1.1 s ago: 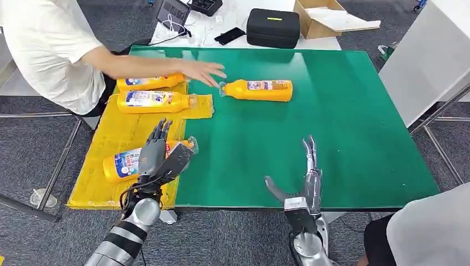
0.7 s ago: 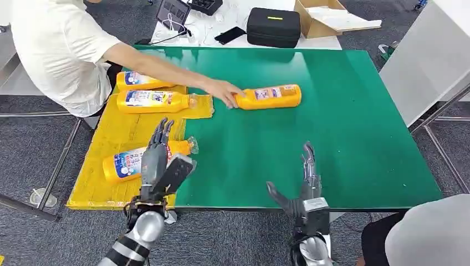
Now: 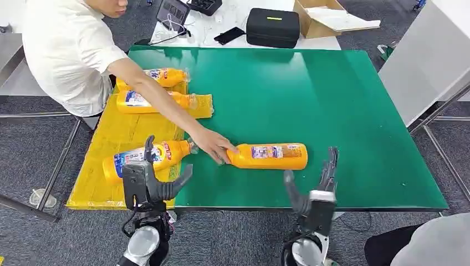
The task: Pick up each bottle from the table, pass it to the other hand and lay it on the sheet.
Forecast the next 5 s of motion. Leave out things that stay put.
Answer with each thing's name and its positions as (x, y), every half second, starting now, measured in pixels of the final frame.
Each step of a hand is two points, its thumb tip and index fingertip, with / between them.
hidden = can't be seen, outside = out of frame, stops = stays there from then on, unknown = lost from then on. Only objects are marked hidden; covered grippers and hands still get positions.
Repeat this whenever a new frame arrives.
orange detergent bottle: (267, 157) (264, 158) (262, 158) (262, 157) (262, 156) (262, 153) (263, 151) (265, 147) (269, 143) (270, 134) (249, 131)
orange detergent bottle: (146, 161) (146, 160) (146, 144) (147, 122) (147, 114) stops
black and white controller: hidden (464, 64) (463, 68) (457, 65) (453, 66) (447, 66) (441, 66) (442, 56) (450, 43) hidden hidden
left robot hand: (191, 165)/(153, 136) (204, 173)/(168, 139) (209, 175)/(174, 140) (213, 175)/(178, 139) (217, 176)/(183, 138) (219, 175)/(185, 136) (219, 173)/(186, 134) (223, 176)/(192, 135) (228, 185)/(201, 141) (226, 191)/(202, 153) (224, 183)/(201, 154)
right robot hand: (288, 172)/(331, 148) (286, 174)/(302, 138) (284, 173)/(288, 136) (280, 173)/(284, 137) (277, 171)/(286, 134) (279, 168)/(287, 135) (281, 165)/(288, 137) (283, 164)/(289, 138) (285, 163)/(293, 139) (281, 163)/(295, 136) (261, 161)/(275, 131)
human hand on the left: (239, 151)/(231, 162) (215, 140)/(215, 150) (189, 135)/(184, 142) (176, 106)/(182, 120) (172, 93)/(181, 111) (167, 75)/(173, 88) (160, 52)/(165, 58) (157, 43)/(162, 48) stops
human hand on the right: outside (469, 65)/(452, 48) (469, 72)/(448, 57) (459, 72)/(435, 58) (453, 72)/(434, 59) (445, 71)/(428, 60) (436, 70)/(420, 60) (438, 55)/(420, 50) (449, 37)/(426, 38) (466, 38)/(459, 42) (469, 68)/(466, 78)

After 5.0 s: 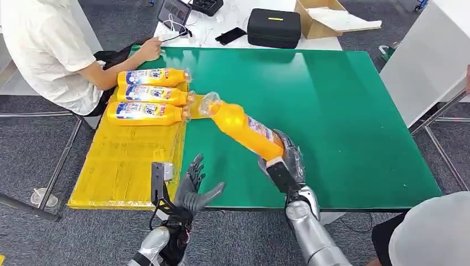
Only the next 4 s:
orange detergent bottle: (248, 131) (226, 141) (212, 149) (202, 156) (194, 161) (190, 161) (184, 157) (151, 153) (143, 153)
left robot hand: (224, 183)/(201, 154) (223, 175)/(198, 149) (223, 172)/(195, 147) (222, 170)/(191, 148) (217, 165)/(185, 148) (212, 162)/(180, 147) (206, 158)/(171, 144) (175, 157)/(133, 142) (158, 162)/(133, 140)
right robot hand: (260, 161)/(274, 131) (243, 169)/(254, 138) (232, 177)/(241, 144) (221, 184)/(229, 150) (209, 193)/(218, 160) (205, 197)/(216, 160) (204, 200)/(221, 154) (252, 191)/(276, 150) (286, 182)/(314, 146)
human hand on the right: (469, 71)/(466, 81) (468, 85)/(460, 95) (468, 103)/(461, 113) (469, 120)/(463, 129) outside outside outside outside (415, 104)/(401, 118)

